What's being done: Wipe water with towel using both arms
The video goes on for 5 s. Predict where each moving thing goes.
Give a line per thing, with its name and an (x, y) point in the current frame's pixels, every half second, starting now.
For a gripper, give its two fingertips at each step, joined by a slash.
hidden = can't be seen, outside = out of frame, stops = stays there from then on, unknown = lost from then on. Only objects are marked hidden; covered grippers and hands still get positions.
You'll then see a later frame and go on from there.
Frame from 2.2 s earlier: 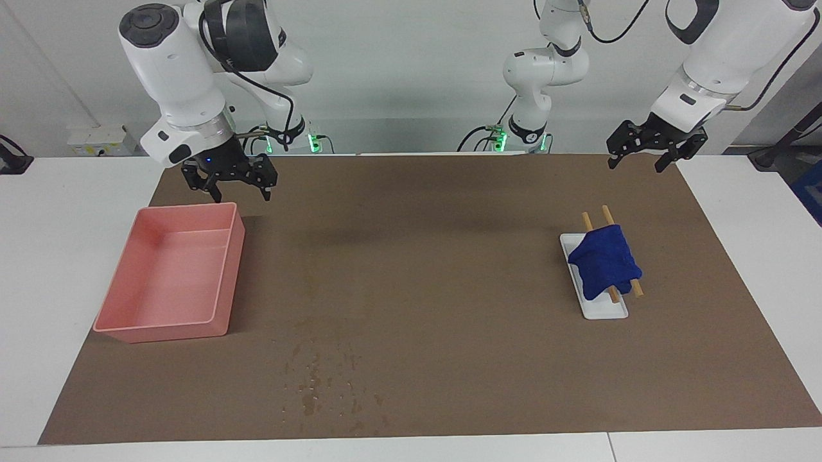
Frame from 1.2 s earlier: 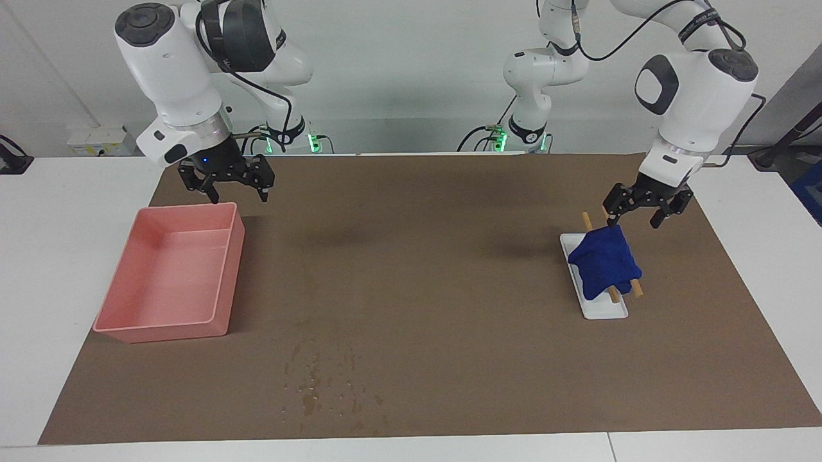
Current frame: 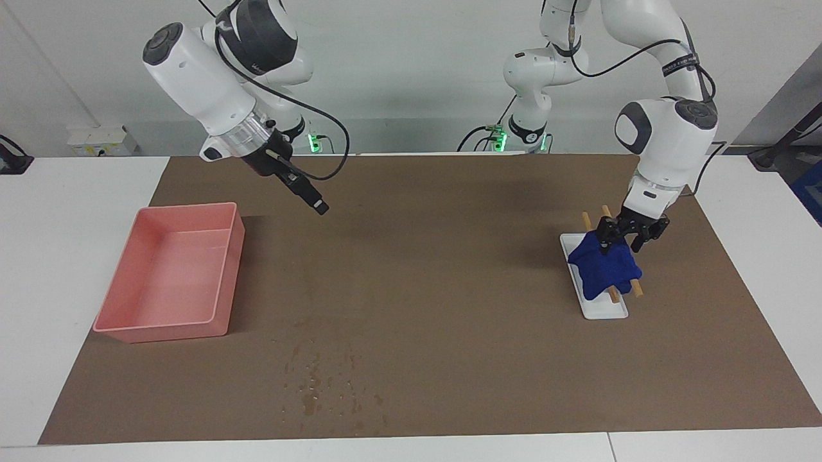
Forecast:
blue towel: (605, 262) (604, 262) (604, 262) (605, 262) (604, 262) (604, 262) (604, 262) (606, 261) (577, 250) (529, 234) (482, 223)
robot's left gripper: (607, 252)/(636, 249) (621, 254)/(631, 253) (622, 254)/(630, 253) (617, 254)/(635, 252) (623, 254)/(631, 253) (622, 254)/(630, 253) (617, 254)/(638, 252) (629, 255)/(632, 255) (616, 239)/(618, 239) (557, 219)/(557, 218) (489, 208)/(488, 206)
robot's right gripper: (306, 193)/(325, 211) (354, 188)/(363, 212) (389, 183)/(396, 208) (405, 190)/(410, 215) (406, 189)/(412, 214) (406, 189)/(412, 214) (406, 189)/(412, 214) (406, 189)/(412, 214) (406, 190)/(412, 215) (409, 190)/(415, 215) (417, 194)/(422, 220)

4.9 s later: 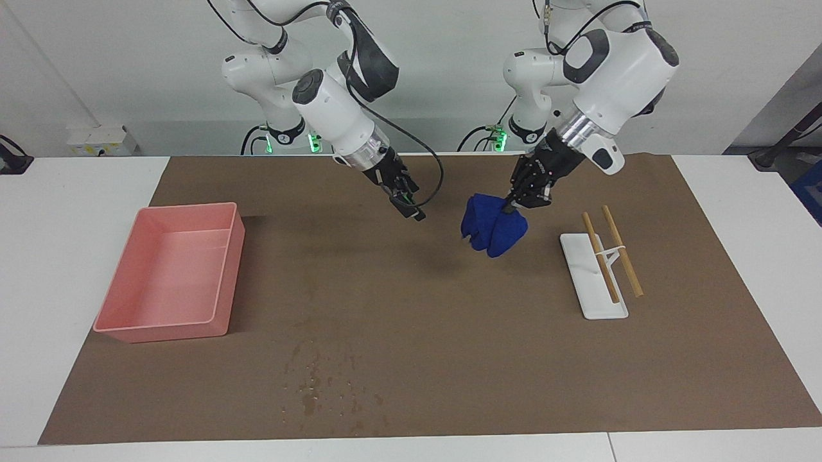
blue towel: (493, 225) (455, 220) (438, 212) (435, 215) (433, 214) (422, 207) (392, 199) (354, 198) (311, 202) (291, 212) (297, 213)
robot's left gripper: (506, 212)/(506, 210) (465, 206)/(464, 204) (442, 195)/(442, 193) (439, 197)/(439, 195) (438, 198)/(438, 196) (446, 206)/(444, 191) (493, 220)/(507, 204) (532, 215)/(571, 209) (576, 194)/(620, 193) (589, 180)/(631, 177) (600, 179)/(642, 176)
robot's right gripper: (415, 192)/(421, 218) (422, 196)/(428, 221) (424, 199)/(428, 224) (425, 202)/(429, 223) (429, 213)/(430, 216) (423, 203)/(426, 206) (385, 194)/(389, 195) (348, 189)/(353, 189) (307, 192)/(312, 191) (286, 204)/(291, 203) (298, 204)/(302, 203)

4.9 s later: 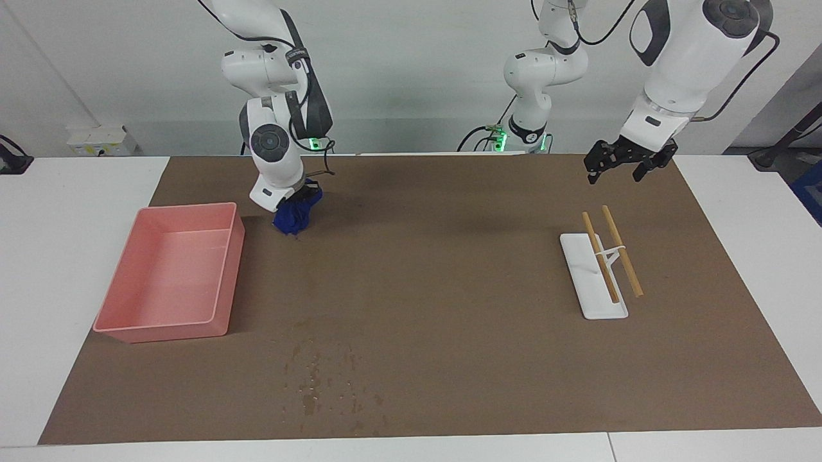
blue towel: (297, 212) (300, 223) (301, 246) (298, 271) (302, 285) (307, 281) (302, 257) (312, 241) (332, 245) (324, 264) (295, 281)
robot's left gripper: (595, 180)/(637, 177) (606, 167)/(649, 167) stops
robot's right gripper: (295, 203)/(300, 202) (304, 218)/(308, 218) (305, 242)/(310, 241) (300, 267)/(305, 266) (303, 285)/(309, 284) (312, 273)/(317, 273) (305, 250)/(310, 249) (316, 235)/(320, 236) (340, 241)/(344, 242) (319, 266)/(323, 266) (288, 284)/(294, 283)

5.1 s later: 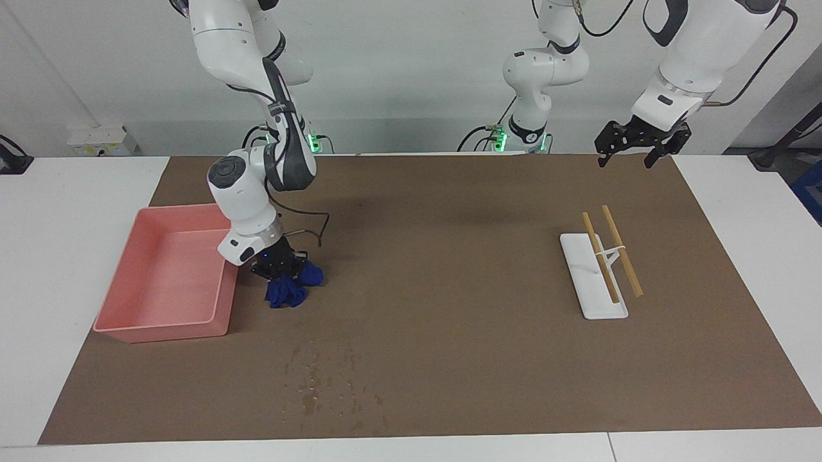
blue towel: (292, 284) (318, 289) (346, 295) (317, 307) (290, 317) (301, 315) (339, 308) (363, 299) (352, 292) (313, 266) (247, 217)
robot's right gripper: (289, 285)/(294, 284) (327, 286)/(331, 286) (354, 296)/(358, 297) (312, 312)/(317, 311) (284, 320)/(289, 318) (296, 318)/(302, 317) (348, 308)/(352, 308) (380, 306)/(384, 307) (367, 298)/(372, 298) (306, 265)/(312, 265) (235, 206)/(241, 205)

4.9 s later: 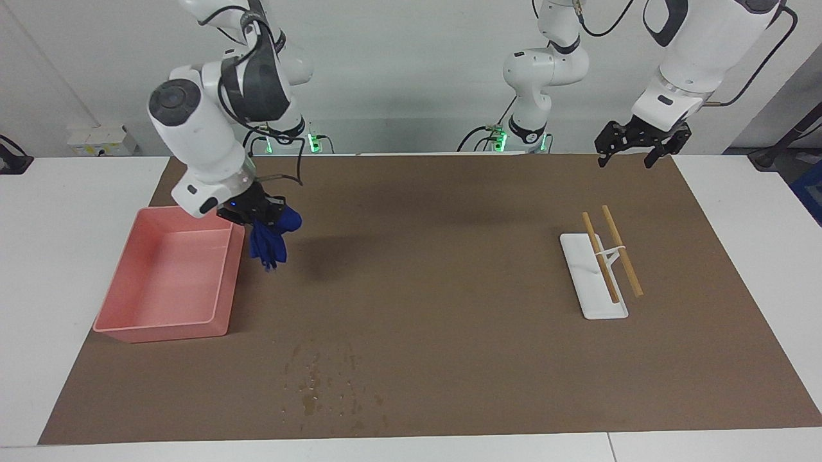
blue towel: (272, 235) (187, 177) (172, 215) (197, 257) (204, 266) stops
robot's right gripper: (261, 227)/(267, 227) (177, 173)/(183, 172) (158, 210)/(164, 209) (153, 221)/(177, 215) (136, 207)/(182, 195) (129, 165)/(179, 154) (137, 138)/(187, 127) (167, 137)/(217, 128) (168, 146)/(219, 137) (192, 175)/(242, 163) (205, 174)/(254, 164)

